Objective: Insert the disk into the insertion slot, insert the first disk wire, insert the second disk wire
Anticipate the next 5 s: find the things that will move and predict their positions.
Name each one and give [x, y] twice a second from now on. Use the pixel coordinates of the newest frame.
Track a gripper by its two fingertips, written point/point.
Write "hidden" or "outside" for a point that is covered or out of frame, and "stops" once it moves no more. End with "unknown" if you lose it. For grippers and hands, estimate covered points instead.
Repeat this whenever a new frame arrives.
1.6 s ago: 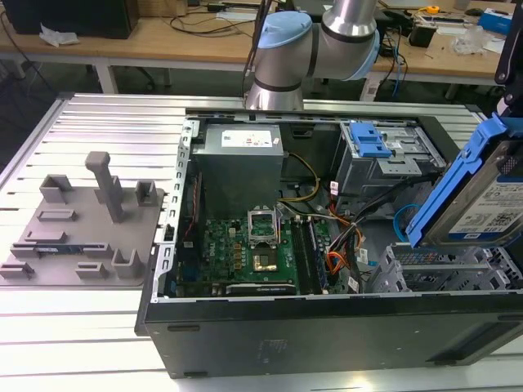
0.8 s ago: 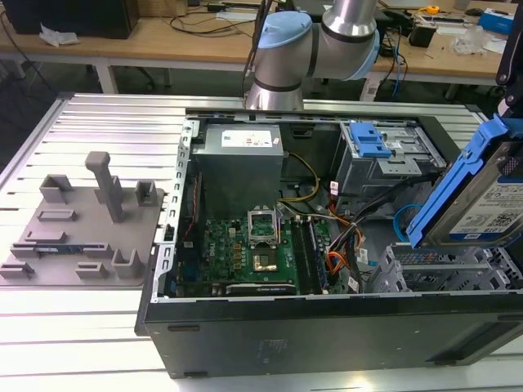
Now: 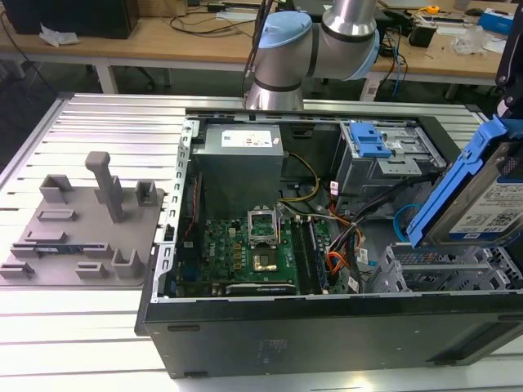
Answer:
hard disk in blue caddy: [487, 190] [482, 189] [479, 190] [477, 192] [476, 194] [474, 196] [473, 198] [472, 200] [470, 202] [469, 205] [467, 208]
gripper: [497, 150]/[515, 173] [490, 149]/[508, 172] [485, 151]/[502, 173] [482, 155]/[499, 177] [481, 158]/[497, 180] [480, 159]/[496, 182] [479, 161]/[495, 184] [477, 164]/[493, 186] [476, 166]/[491, 188] [474, 169]/[489, 191] [472, 172]/[487, 194]

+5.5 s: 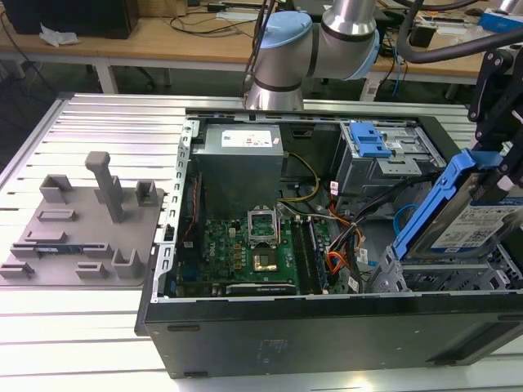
hard disk in blue caddy: [466, 211] [464, 215] [462, 219] [459, 224] [454, 233] [446, 245] [435, 263] [433, 267] stops
gripper: [471, 175]/[485, 198] [467, 181]/[482, 203] [464, 185]/[478, 208] [460, 190]/[474, 213] [453, 200]/[466, 222] [449, 203]/[463, 229] [445, 192]/[471, 238] [445, 191]/[472, 239] [445, 191]/[472, 239] [445, 191]/[472, 239] [442, 187]/[469, 233]

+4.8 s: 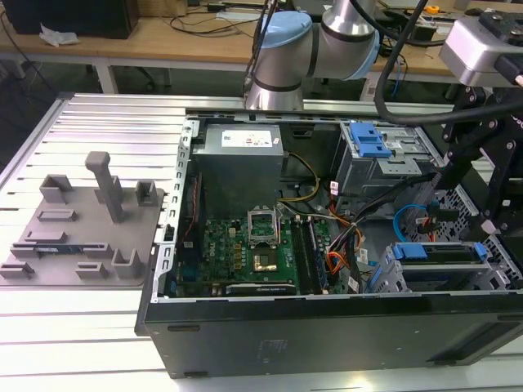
gripper: [445, 191]/[472, 239] [438, 181]/[464, 224] [440, 189]/[471, 229] [447, 199]/[483, 236] [459, 207]/[499, 242] [458, 208]/[493, 244] [452, 204]/[484, 235] [446, 195]/[477, 223] [447, 189]/[478, 215] [450, 189]/[481, 214] [454, 182]/[484, 205]

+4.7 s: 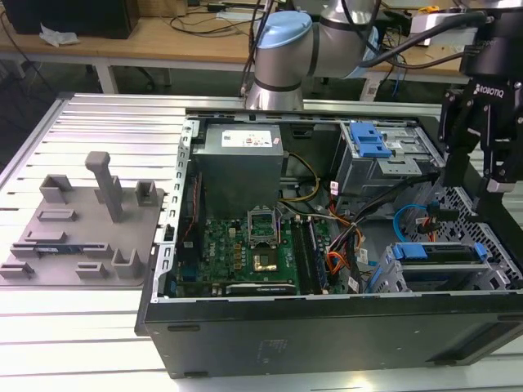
gripper: [452, 187]/[484, 212] [453, 179]/[483, 201] [450, 181]/[479, 202] [449, 182]/[478, 204] [449, 191]/[467, 205] [447, 197]/[464, 211] [446, 200]/[463, 215] [444, 203]/[459, 218] [441, 207]/[456, 222] [440, 206]/[454, 221] [440, 207]/[451, 218]

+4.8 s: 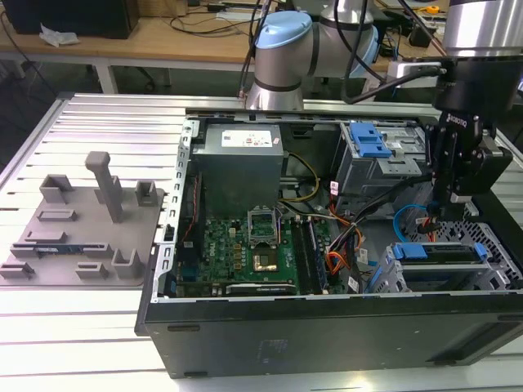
gripper: [440, 208]/[451, 219] [439, 206]/[451, 217] [440, 208]/[451, 218] [441, 208]/[452, 219] [443, 210]/[449, 216] [445, 213]/[448, 215] [445, 213]/[448, 215] [445, 211]/[448, 213] [440, 206]/[443, 208] stops

